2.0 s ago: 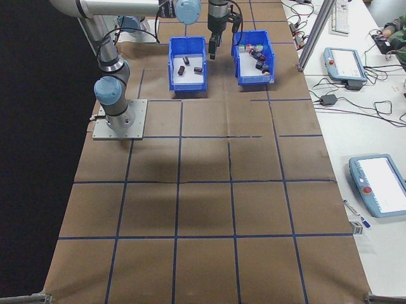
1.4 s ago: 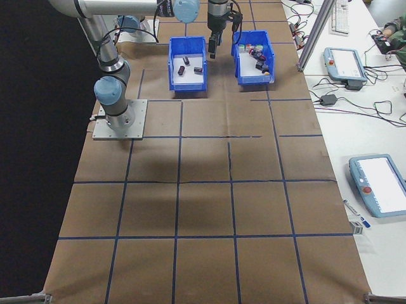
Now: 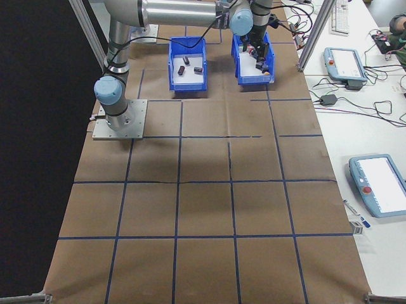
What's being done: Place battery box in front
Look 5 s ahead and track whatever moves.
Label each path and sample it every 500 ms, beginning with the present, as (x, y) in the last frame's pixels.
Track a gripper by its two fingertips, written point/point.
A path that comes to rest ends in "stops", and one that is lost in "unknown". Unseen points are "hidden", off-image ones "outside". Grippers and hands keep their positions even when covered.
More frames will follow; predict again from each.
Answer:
blue bin with black batteries: (188, 64) (188, 64) (188, 64) (188, 64) (188, 64) (188, 64) (187, 64) (187, 64) (190, 61) (209, 43) (226, 42)
blue bin with colored push buttons: (253, 58) (253, 58) (253, 58) (253, 58) (253, 58) (254, 58) (260, 56) (268, 57) (284, 71) (273, 104) (256, 108)
left gripper: outside outside outside (160, 46)/(177, 46) (161, 49)/(179, 49) (162, 52)/(179, 52) (166, 54)/(176, 54) (170, 55)/(173, 55) (171, 51)/(174, 51) (189, 34)/(192, 33) (205, 34)/(209, 33)
right gripper: (245, 51)/(260, 56) (247, 38)/(266, 41) (238, 35)/(257, 36) (231, 36)/(249, 36) (230, 43)/(247, 43) (230, 48)/(246, 48) (239, 47)/(248, 47) (249, 48)/(252, 48) (264, 61)/(267, 61) (251, 94)/(254, 94) (235, 98)/(238, 98)

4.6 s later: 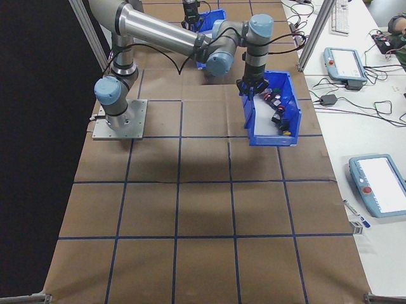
blue bin with black batteries: (212, 40) (229, 42) (245, 44) (250, 50) (249, 58) (249, 61) stops
blue bin with colored push buttons: (271, 109) (254, 108) (237, 107) (224, 103) (212, 97) (205, 90) (200, 82) (195, 73) (193, 71) stops
left gripper: (192, 31)/(195, 30) (208, 34)/(211, 33) (224, 37)/(227, 36) (229, 43)/(232, 42) (230, 50)/(233, 49) outside outside outside outside outside outside
right gripper: (249, 99)/(252, 99) (232, 98)/(235, 98) (215, 97)/(218, 97) (202, 92)/(205, 92) (191, 87)/(194, 87) (185, 79)/(188, 79) (181, 70)/(184, 70) (178, 61)/(181, 61) (175, 58)/(182, 59) (172, 56)/(184, 57) (169, 53)/(186, 55)

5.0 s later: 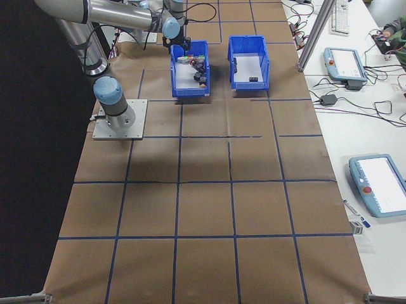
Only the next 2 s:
right gripper: (169, 53)/(186, 55) (180, 51)/(195, 54) (192, 49)/(203, 53) (203, 48)/(211, 53) (211, 49)/(211, 56)

